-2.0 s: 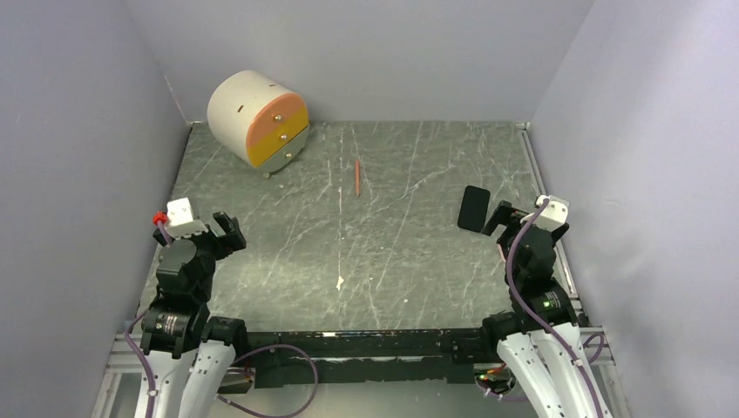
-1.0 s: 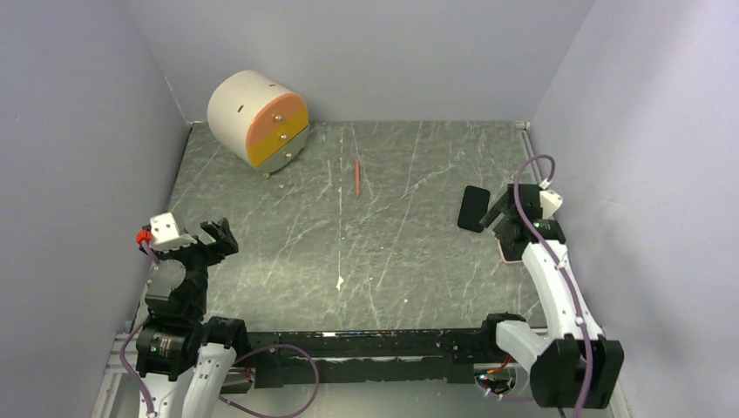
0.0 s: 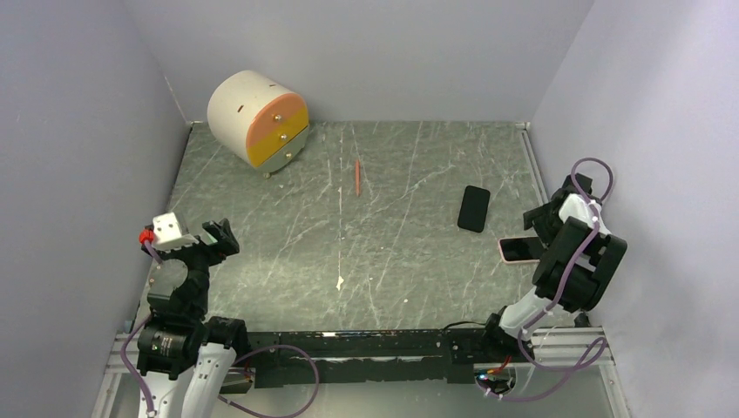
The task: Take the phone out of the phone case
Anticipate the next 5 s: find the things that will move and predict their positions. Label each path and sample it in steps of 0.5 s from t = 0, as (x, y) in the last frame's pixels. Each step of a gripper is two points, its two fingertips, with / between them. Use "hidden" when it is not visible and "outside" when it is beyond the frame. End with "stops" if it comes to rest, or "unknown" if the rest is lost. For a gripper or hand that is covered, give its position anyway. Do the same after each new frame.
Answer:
black smartphone: (524, 249) (524, 249) (518, 246) (505, 242) (467, 234) (410, 223) (365, 235) (338, 237) (327, 232) (320, 228) (314, 224)
pink phone case: (524, 249) (524, 249) (518, 246) (505, 242) (467, 234) (410, 223) (365, 235) (338, 237) (327, 232) (320, 228) (314, 224)
robot's left gripper: (187, 230)/(225, 219) (188, 230)/(226, 219) (188, 230)/(226, 218) (204, 226)/(241, 218) (233, 223)/(266, 218) (262, 224)/(290, 220) (286, 227)/(307, 220) (308, 225)/(321, 216) (319, 224)/(321, 223) (306, 219)/(308, 218) (299, 217)/(300, 215)
robot's right gripper: (528, 231)/(543, 259) (521, 235)/(536, 262) (519, 237)/(532, 262) (507, 237)/(520, 258) (462, 217)/(483, 230) (399, 221)/(421, 220) (355, 241)/(373, 226) (330, 245)/(343, 224) (322, 245)/(333, 221) (314, 242)/(331, 213) (332, 239)/(353, 219)

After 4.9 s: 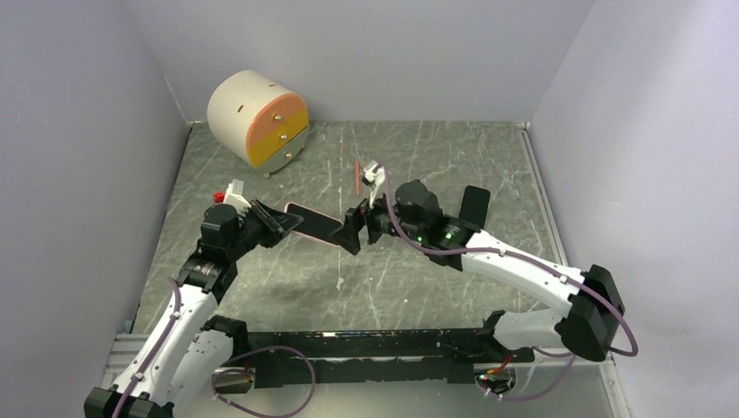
black smartphone: (314, 225) (313, 212) (312, 202) (311, 198) (311, 193) (316, 189) (323, 188) (329, 195) (330, 206) stops
pink phone case: (314, 225) (313, 212) (312, 202) (311, 198) (311, 193) (316, 189) (323, 188) (329, 195) (330, 206) stops
robot's left gripper: (300, 219)/(301, 217) (297, 207)/(297, 205) (296, 201)/(296, 199) (294, 196)/(294, 194) (294, 194)/(294, 192) (298, 188)/(298, 186) (309, 179)/(309, 178) (317, 184)/(318, 184) (317, 192)/(318, 192) (321, 196)/(322, 198) (321, 195)/(322, 197)
robot's right gripper: (329, 236)/(351, 214) (346, 220)/(360, 217) (343, 216)/(348, 215) (340, 210)/(343, 210) (338, 208)/(339, 207) (340, 206)/(341, 203) (347, 216)/(348, 210) (351, 224)/(352, 218) (363, 241)/(363, 222) (360, 237)/(359, 221) (359, 236)/(357, 226)

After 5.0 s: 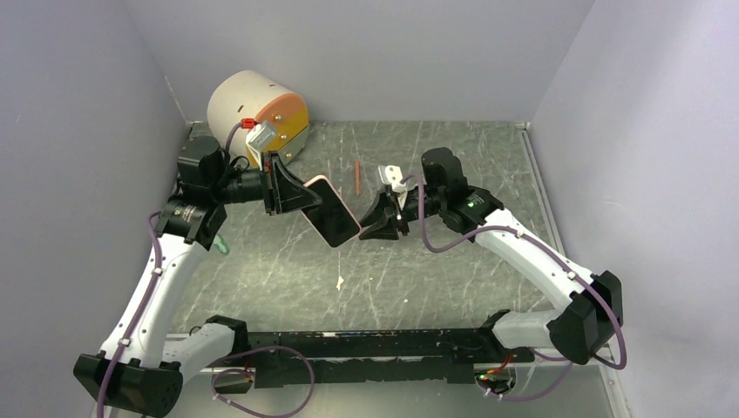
black smartphone: (329, 211) (329, 214) (328, 214) (328, 215) (328, 215) (327, 215) (327, 221) (328, 216) (329, 207) (333, 196) (334, 195)
pink phone case: (329, 211) (329, 214) (328, 214) (328, 215) (328, 215) (327, 215) (327, 221) (328, 216) (329, 207) (333, 196) (334, 195)
robot's left gripper: (321, 196)/(322, 198) (321, 198)/(322, 199) (321, 198)/(322, 200) (321, 200)/(322, 201) (323, 200)/(324, 202) (324, 199)/(325, 201) (325, 204)/(325, 205) (322, 199)/(322, 201) (318, 191)/(319, 191) (320, 181)/(321, 181) (320, 180)/(321, 180)
robot's right gripper: (359, 236)/(357, 226) (358, 237)/(356, 226) (357, 238)/(355, 229) (356, 236)/(354, 228) (356, 236)/(354, 231) (354, 235)/(352, 230) (349, 228)/(349, 227) (370, 216)/(371, 207) (367, 220)/(372, 209) (364, 214)/(369, 206) (367, 208)/(371, 200)

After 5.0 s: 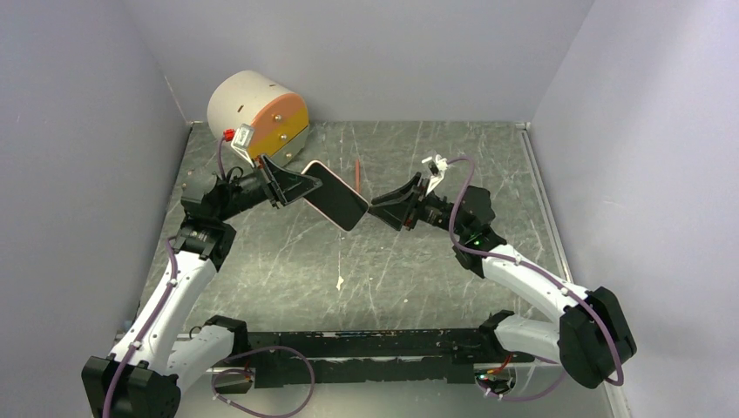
black smartphone: (334, 195) (334, 195) (334, 196) (333, 193) (330, 182) (331, 178) (333, 190) (329, 192) (329, 187) stops
pink phone case: (334, 195) (334, 195) (334, 196) (333, 193) (330, 182) (331, 178) (333, 190) (329, 192) (329, 187) stops
robot's right gripper: (368, 208)/(371, 200) (370, 205)/(373, 198) (369, 207)/(372, 200) (369, 205)/(371, 198) (365, 192)/(367, 185) (355, 185)/(357, 180) (358, 194)/(362, 187) (372, 201)/(378, 192) (365, 198)/(369, 195) (358, 192)/(360, 190) (354, 186)/(355, 185)

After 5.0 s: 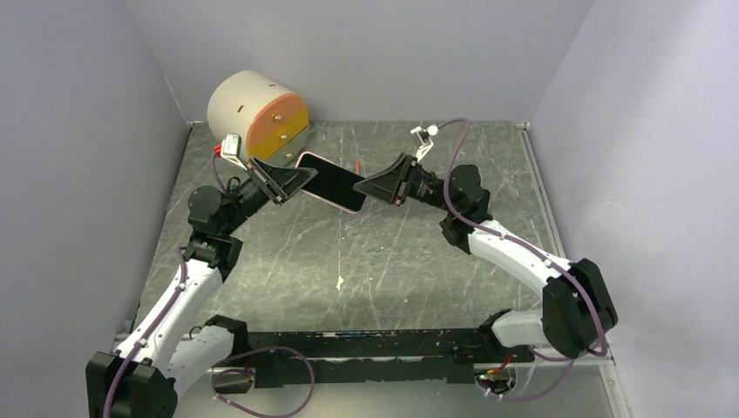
black smartphone: (331, 182) (328, 183) (328, 174) (334, 157) (332, 159) (333, 156) (332, 155) (332, 153) (332, 151) (330, 151) (329, 157)
pink phone case: (331, 182) (328, 183) (328, 174) (334, 157) (332, 159) (333, 156) (332, 155) (332, 153) (332, 151) (330, 151) (321, 148)
robot's left gripper: (315, 170)/(316, 169) (310, 174)/(313, 173) (294, 180)/(304, 177) (313, 181)/(322, 176) (325, 180)/(333, 177) (324, 181)/(331, 179) (327, 185)/(334, 183) (332, 186)/(339, 183) (335, 180)/(341, 177) (334, 168)/(336, 165) (329, 165)/(330, 164)
robot's right gripper: (353, 186)/(354, 184) (347, 185)/(347, 185) (353, 172)/(354, 172) (354, 163)/(354, 163) stops

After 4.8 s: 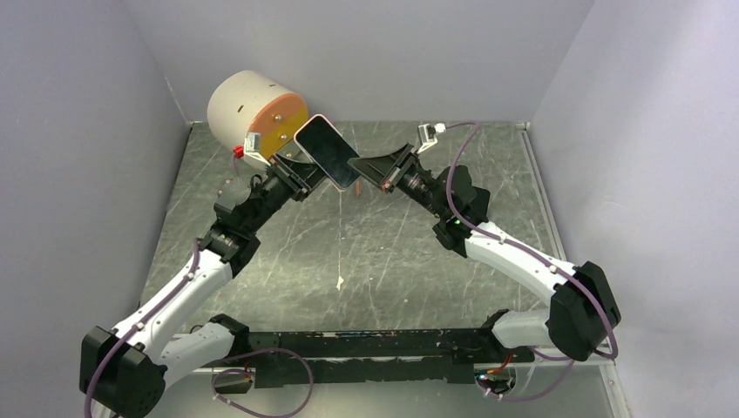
black smartphone: (329, 152) (330, 167) (344, 174) (362, 178) (374, 181) (382, 186) (382, 188) (383, 187) (379, 191) (373, 188) (360, 189)
pink phone case: (329, 152) (302, 138) (278, 156) (271, 197) (269, 212) (268, 207) stops
robot's left gripper: (330, 163)/(331, 162) (309, 155)/(310, 153) (283, 164)/(284, 162) (277, 219)/(278, 216) (268, 226)/(268, 223) (269, 213)/(269, 210) (274, 212)/(272, 202) (273, 230)/(271, 206) (277, 231)/(282, 206) (314, 212)/(321, 195) (347, 201)/(354, 190)
robot's right gripper: (349, 161)/(349, 162) (350, 174)/(350, 174) (361, 181)/(362, 181) (382, 181)/(382, 182) (396, 182)/(397, 182) (399, 188)/(400, 188) (399, 190)/(399, 190) (401, 189)/(401, 189) (397, 193)/(397, 193) (390, 192)/(390, 192) (376, 191)/(377, 192)

